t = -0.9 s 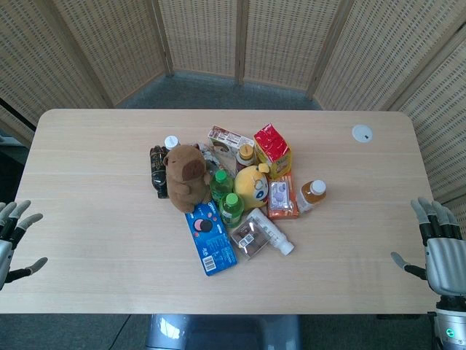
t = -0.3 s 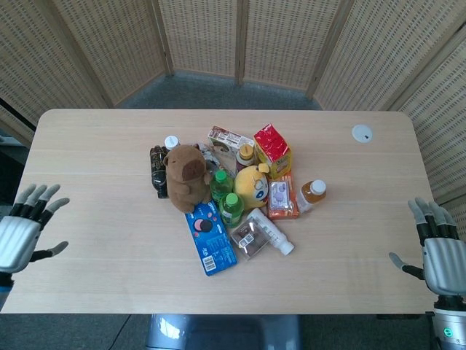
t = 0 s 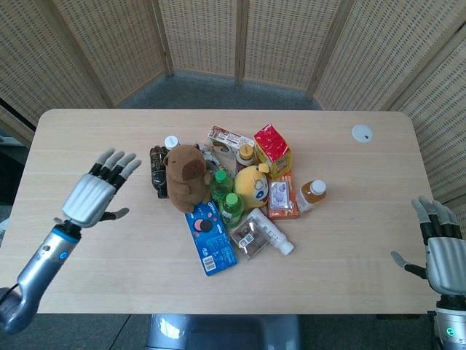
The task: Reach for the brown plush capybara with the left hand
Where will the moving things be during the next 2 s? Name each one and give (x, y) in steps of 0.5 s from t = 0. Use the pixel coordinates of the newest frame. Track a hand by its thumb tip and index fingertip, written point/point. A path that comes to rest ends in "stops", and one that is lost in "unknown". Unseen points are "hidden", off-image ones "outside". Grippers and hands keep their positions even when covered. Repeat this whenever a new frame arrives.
blue cookie box: (210, 238) (210, 238) (210, 238) (216, 248) (218, 252)
left hand: (128, 210)/(140, 161) (173, 190)/(191, 141) (192, 189)/(204, 152) (193, 189)/(199, 160) (186, 177)/(190, 149)
right hand: (392, 253)/(414, 201) (399, 250)/(423, 198) (405, 248)/(432, 196) (402, 249)/(428, 197) (400, 251)/(426, 197)

